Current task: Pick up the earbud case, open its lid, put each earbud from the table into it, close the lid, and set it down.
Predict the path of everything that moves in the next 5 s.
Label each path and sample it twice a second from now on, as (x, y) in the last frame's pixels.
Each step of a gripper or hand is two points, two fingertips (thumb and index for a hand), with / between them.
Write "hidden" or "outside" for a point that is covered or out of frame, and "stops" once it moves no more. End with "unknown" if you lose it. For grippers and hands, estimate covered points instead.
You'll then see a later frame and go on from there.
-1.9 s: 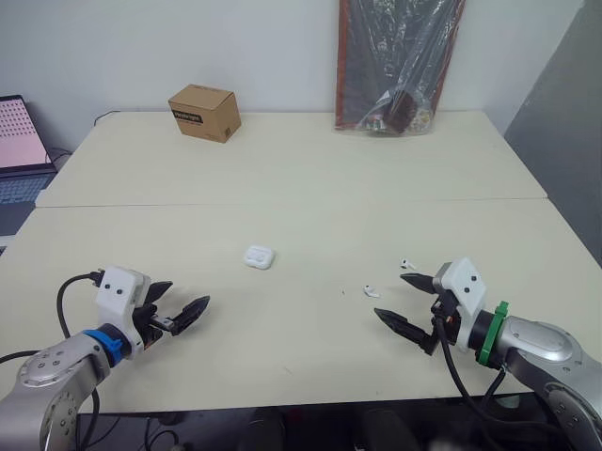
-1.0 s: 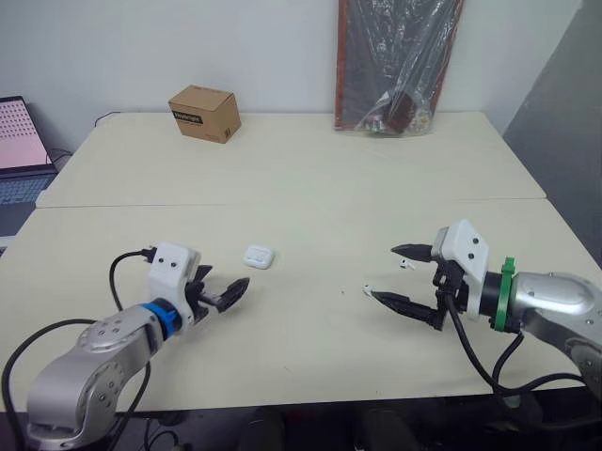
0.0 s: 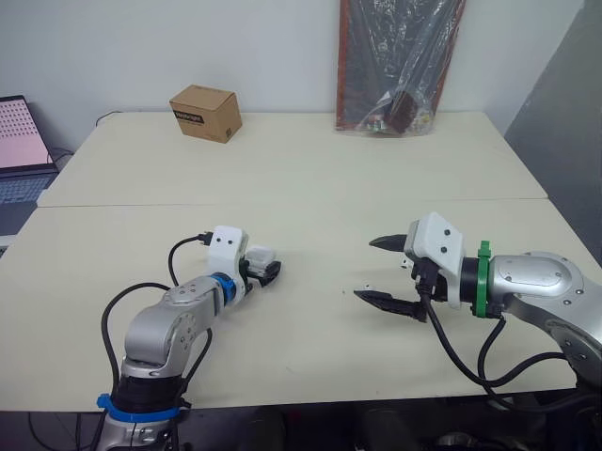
white earbud case: (259, 256) (261, 258) (262, 259) (276, 239) (289, 219) (303, 198) (304, 201) (305, 202) (303, 208) (303, 218) (303, 228)
left gripper: (246, 255)/(280, 262) (248, 254)/(278, 263) (249, 253)/(277, 263) (266, 228)/(286, 249) (283, 203)/(296, 235) (299, 179)/(306, 221) (301, 182)/(312, 222) (303, 182)/(316, 222) (290, 191)/(304, 232) (286, 202)/(298, 240) (290, 214)/(296, 245)
right gripper: (369, 243)/(353, 291) (369, 243)/(354, 290) (370, 242)/(355, 289) (343, 230)/(331, 264) (317, 217)/(308, 239) (291, 204)/(285, 213) (294, 201)/(288, 209) (299, 201)/(296, 207) (299, 207)/(296, 212) (300, 214)/(296, 223) (303, 222)/(298, 235)

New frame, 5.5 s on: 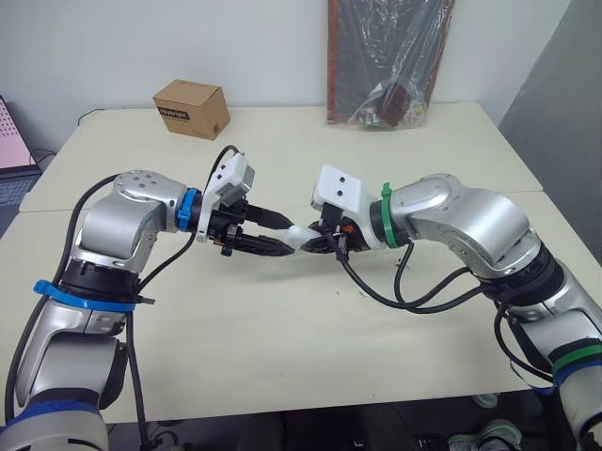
white earbud case: (303, 239) (301, 237) (300, 237) (300, 237) (301, 235) (296, 224) (290, 223) (286, 226) (286, 230) (282, 226) (277, 218)
left gripper: (294, 225)/(295, 251) (294, 226)/(296, 248) (293, 228)/(296, 247) (293, 229)/(296, 248) (293, 228)/(296, 245) (291, 220)/(295, 235) (286, 222)/(290, 235) (283, 226)/(287, 239) (283, 231)/(287, 245) (280, 229)/(284, 242) (275, 222)/(278, 234)
right gripper: (306, 229)/(300, 247) (304, 229)/(298, 248) (304, 229)/(297, 249) (304, 228)/(297, 249) (301, 224)/(295, 255) (307, 207)/(297, 241) (309, 200)/(295, 230) (304, 199)/(287, 227) (305, 193)/(288, 220) (330, 216)/(316, 243) (369, 257)/(360, 287)

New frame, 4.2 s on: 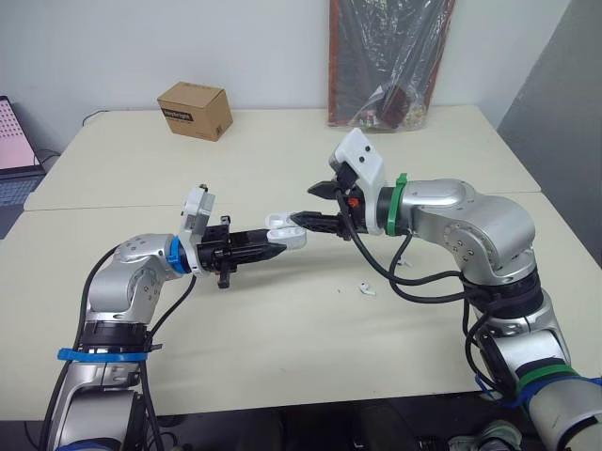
white earbud case: (286, 231) (280, 223) (277, 218) (278, 219) (279, 221) (279, 222) (280, 223) stops
white earbud: (366, 290) (366, 290) (366, 290) (366, 290) (366, 289) (373, 288) (387, 292) (410, 309) (414, 316) stops
left gripper: (283, 234)/(287, 247) (278, 226)/(282, 239) (275, 222)/(279, 234) (276, 223)/(279, 235) (277, 225)/(281, 237) (277, 225)/(281, 238) stops
right gripper: (307, 191)/(290, 217) (345, 232)/(334, 261) (368, 262)/(359, 291) (365, 274)/(356, 301) (363, 281)/(357, 296) (368, 284)/(364, 294) (381, 288)/(378, 298) (400, 303)/(402, 317) (401, 301)/(407, 328) stops
human hand: outside outside (547, 407)/(535, 425) (546, 406)/(546, 420) outside outside (548, 402)/(547, 421) (546, 403)/(546, 418) outside outside outside

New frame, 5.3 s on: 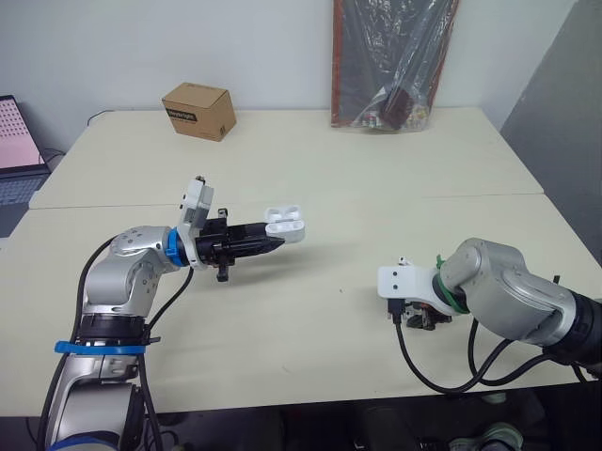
white earbud case: (284, 225) (284, 224) (285, 218) (285, 215) (282, 210) (282, 205) (284, 202) (285, 200) (287, 195) (289, 189) (287, 180)
white earbud: (414, 316) (414, 316) (414, 316) hidden hidden (317, 229) (292, 193) (278, 184) (273, 185) (277, 182) (276, 178)
left gripper: (281, 227)/(285, 241) (281, 227)/(285, 240) (282, 221)/(286, 234) (282, 217)/(286, 230) (279, 212)/(283, 225) (279, 207)/(282, 220) (281, 204)/(284, 216) (282, 201)/(286, 213) (284, 196)/(288, 209) (286, 192)/(291, 204) (284, 185)/(290, 197)
right gripper: (404, 306)/(407, 325) (404, 307)/(407, 325) (404, 307)/(407, 325) (405, 312)/(407, 320) (357, 270)/(355, 279) (316, 225)/(311, 233) (292, 190)/(285, 195) (278, 181)/(271, 185) (273, 181)/(266, 186) (277, 179)/(269, 184) (276, 175)/(269, 180)

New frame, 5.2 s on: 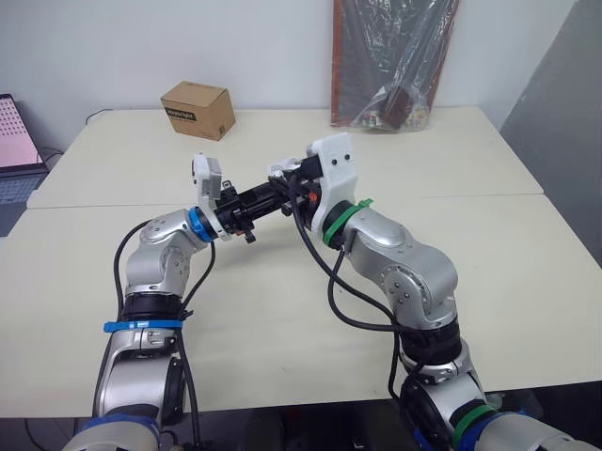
white earbud case: (286, 177) (281, 174) (276, 179) (272, 191) (281, 204) (285, 222) (290, 233) (294, 245) (297, 253) stops
white earbud: (276, 177) (273, 177) (268, 182) (263, 191) (273, 203) (277, 222) (282, 233) (286, 246) (289, 254) stops
white earbud: hidden hidden hidden (404, 262) (404, 262) (404, 262) (402, 276) (398, 293) (396, 307) stops
left gripper: (283, 182)/(289, 195) (277, 180)/(283, 193) (273, 185)/(278, 197) (268, 193)/(273, 206) (277, 206)/(282, 219) (281, 224)/(286, 237) (285, 235)/(289, 249) (289, 248)/(293, 262) (292, 256)/(296, 270) stops
right gripper: (276, 174)/(268, 179) (290, 169)/(266, 182) (305, 179)/(281, 198) (391, 203)/(373, 224) (404, 248)/(387, 272) (404, 252)/(389, 270) (400, 269)/(392, 283) (394, 288)/(393, 299) (389, 297)/(391, 316) (390, 293)/(393, 321) (390, 295)/(393, 324)

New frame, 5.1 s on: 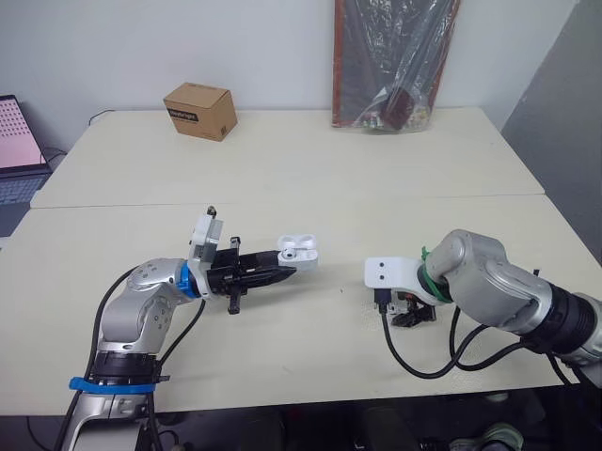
white earbud case: (297, 253) (297, 253) (297, 252) (296, 244) (294, 236) (297, 229) (300, 223) (299, 220) (299, 217) (299, 213) (300, 210)
white earbud: (289, 254) (289, 254) (289, 253) (287, 245) (285, 237) (289, 229) (292, 223) (291, 219) (291, 216) (292, 212) (293, 209)
white earbud: (398, 309) (398, 309) hidden hidden (327, 242) (314, 217) (305, 201) (306, 205) stops
left gripper: (292, 256)/(296, 270) (293, 256)/(297, 270) (293, 254)/(297, 269) (291, 246)/(296, 259) (289, 238)/(294, 251) (292, 230)/(297, 243) (296, 224)/(300, 237) (295, 220)/(300, 234) (295, 217)/(300, 230) (296, 214)/(301, 227) (297, 211)/(302, 225)
right gripper: (390, 296)/(393, 324) (389, 300)/(392, 322) (389, 304)/(392, 318) (382, 289)/(384, 299) (346, 254)/(344, 263) (313, 212)/(306, 221) (304, 195)/(295, 204) (305, 198)/(297, 207) (310, 195)/(299, 208) (315, 188)/(298, 206) (319, 181)/(297, 205)

